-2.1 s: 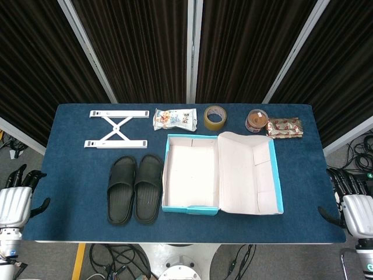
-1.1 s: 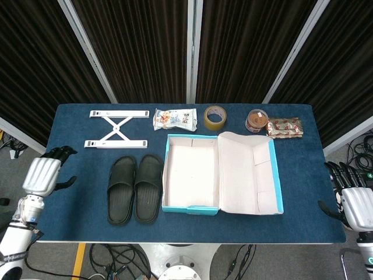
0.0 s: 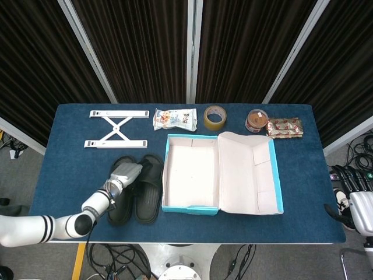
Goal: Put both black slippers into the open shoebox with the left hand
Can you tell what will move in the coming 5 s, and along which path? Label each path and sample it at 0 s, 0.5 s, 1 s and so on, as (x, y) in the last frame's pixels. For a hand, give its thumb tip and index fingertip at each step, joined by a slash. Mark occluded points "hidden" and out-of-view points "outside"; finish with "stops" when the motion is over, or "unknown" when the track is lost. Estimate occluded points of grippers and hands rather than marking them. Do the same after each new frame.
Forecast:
black slipper: (149, 188) (151, 191) (152, 192) (146, 192) (137, 183) (134, 163) (173, 162) (195, 163) (199, 166) (202, 170) (202, 170)
black slipper: (121, 190) (121, 190) (121, 190) (117, 190) (112, 189) stops
left robot hand: (138, 185)/(152, 165) (140, 186)/(154, 169) (142, 187)/(156, 170) (136, 185)/(150, 168) (127, 175)/(139, 155) (126, 157)/(131, 133) (165, 154)/(167, 130) (188, 156)/(191, 133) (191, 162)/(196, 139) (193, 166)/(197, 142) (193, 168)/(196, 140)

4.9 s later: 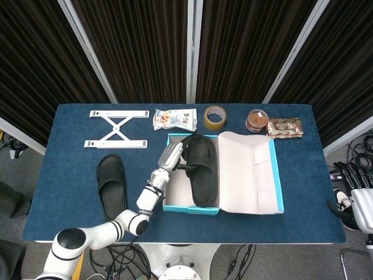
black slipper: (112, 188) (112, 188) (112, 188) (112, 188) (112, 188) (112, 188) (112, 188) (112, 188) (109, 185) (128, 169) (166, 161)
left robot hand: (193, 167)/(196, 141) (192, 171)/(198, 134) (193, 180)/(202, 143) (194, 188)/(201, 155) (187, 188)/(196, 158) (158, 171)/(165, 144) (107, 183)/(113, 154) (106, 187)/(110, 160) (103, 180)/(107, 156) (118, 164)/(121, 138) (156, 159)/(158, 130)

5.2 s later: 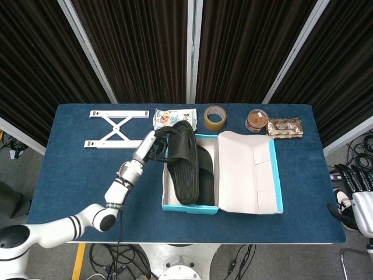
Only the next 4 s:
black slipper: (183, 162) (186, 161) (186, 170) (186, 174) (188, 174) (188, 174) (187, 174) (182, 176) (178, 177)
left robot hand: (174, 160)/(177, 131) (176, 163)/(180, 133) (176, 169)/(180, 142) (177, 174)/(179, 147) (180, 179)/(182, 146) (181, 183)/(188, 145) (186, 186)/(196, 155) (180, 187)/(187, 159) (182, 183)/(184, 159)

